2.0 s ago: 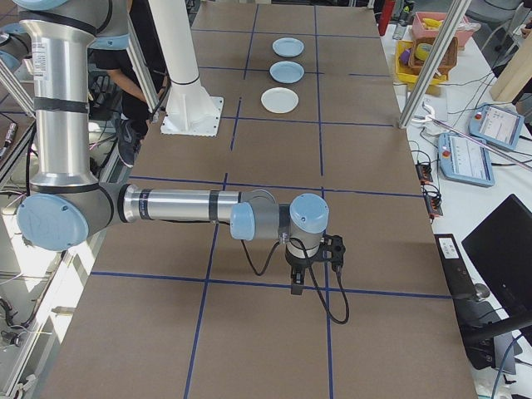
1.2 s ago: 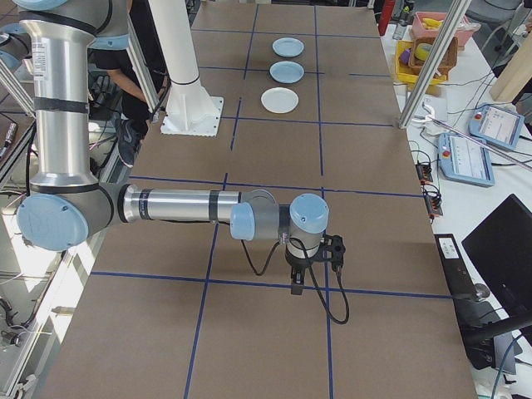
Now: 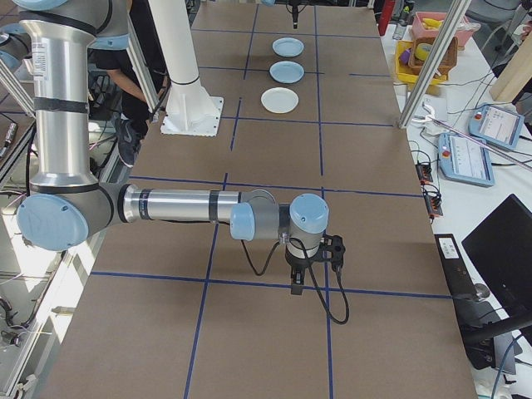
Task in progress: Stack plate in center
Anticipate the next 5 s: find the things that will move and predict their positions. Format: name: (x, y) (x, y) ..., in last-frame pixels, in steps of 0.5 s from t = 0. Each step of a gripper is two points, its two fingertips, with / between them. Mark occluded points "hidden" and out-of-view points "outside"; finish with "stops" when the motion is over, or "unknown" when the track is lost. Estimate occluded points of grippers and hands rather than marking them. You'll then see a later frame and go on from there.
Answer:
light blue plate: (288, 47) (288, 47) (288, 47) (288, 47) (287, 46) (285, 41) (285, 40) (289, 44) (291, 51) (288, 64) (287, 70)
left gripper: (295, 29)/(295, 27) (292, 37)/(292, 34) (291, 39)/(291, 36) (289, 40)/(289, 38) (288, 41)/(288, 38) (286, 35)/(286, 33) (285, 33)/(285, 30) (288, 36)/(288, 34) (289, 41)/(289, 38) (287, 48)/(287, 45) (286, 55)/(286, 51)

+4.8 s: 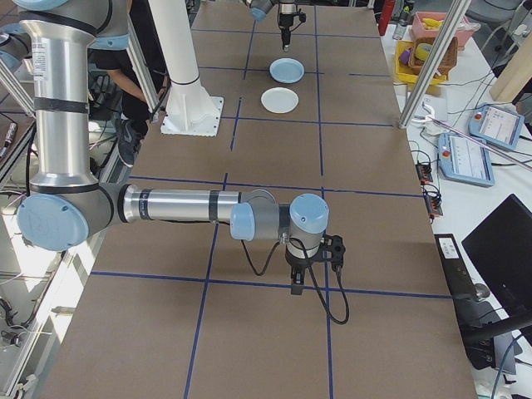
white plate: (279, 100) (279, 100) (279, 100) (279, 100) (279, 100) (279, 100) (280, 100) (280, 100) (281, 99) (280, 91) (278, 83)
left gripper: (286, 52)/(286, 48) (286, 58)/(286, 55) (285, 65)/(286, 62) (283, 78)/(283, 74) (281, 86)/(281, 82) (280, 93)/(280, 89) (279, 93)/(279, 89) (278, 93)/(278, 90) (278, 91)/(278, 89) (277, 81)/(277, 79) (276, 72)/(276, 69)

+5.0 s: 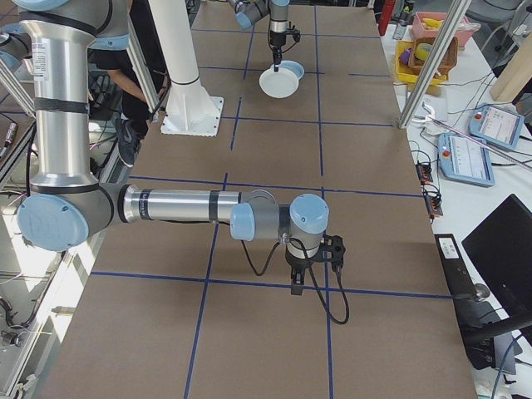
white plate: (278, 82) (283, 71) (286, 66) (289, 63) (288, 65) (287, 70) stops
left gripper: (276, 72)/(276, 69) (281, 60)/(281, 58) (285, 56)/(285, 53) (288, 52)/(288, 49) (293, 43)/(293, 41) (299, 33)/(299, 31) outside outside outside outside outside

